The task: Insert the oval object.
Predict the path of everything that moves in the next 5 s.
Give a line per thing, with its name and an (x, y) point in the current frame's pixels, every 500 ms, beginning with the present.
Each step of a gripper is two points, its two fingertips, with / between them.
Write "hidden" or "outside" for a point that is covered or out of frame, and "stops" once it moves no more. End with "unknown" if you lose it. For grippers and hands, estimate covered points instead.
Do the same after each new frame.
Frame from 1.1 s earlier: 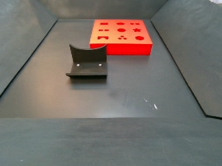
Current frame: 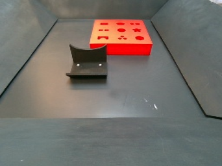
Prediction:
orange oval peg: hidden (120, 1) (121, 3) (121, 5) (121, 6) (120, 9) (121, 11) (123, 11) (122, 12) (121, 13) (120, 16)
robot gripper: outside outside outside outside outside (119, 6)/(119, 4) (122, 7)/(121, 5) (123, 8)/(123, 6) (122, 9)/(122, 7) (121, 10)/(121, 8) (121, 14)/(120, 12)

